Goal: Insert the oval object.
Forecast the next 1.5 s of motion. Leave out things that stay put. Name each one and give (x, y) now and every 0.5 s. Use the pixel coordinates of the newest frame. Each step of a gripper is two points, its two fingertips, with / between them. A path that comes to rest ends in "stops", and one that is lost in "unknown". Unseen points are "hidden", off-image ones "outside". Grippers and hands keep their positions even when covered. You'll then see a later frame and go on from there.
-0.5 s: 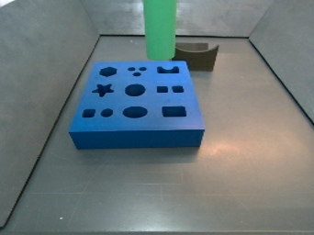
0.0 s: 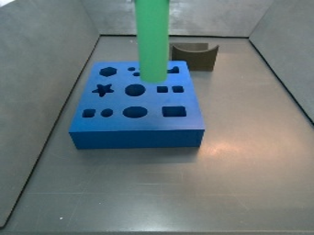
green oval peg: (153, 33) (136, 62) (132, 70) (134, 73)
robot gripper: (133, 2)/(171, 2) (117, 48)/(153, 49) (112, 57)/(147, 59) (115, 61)/(150, 63)

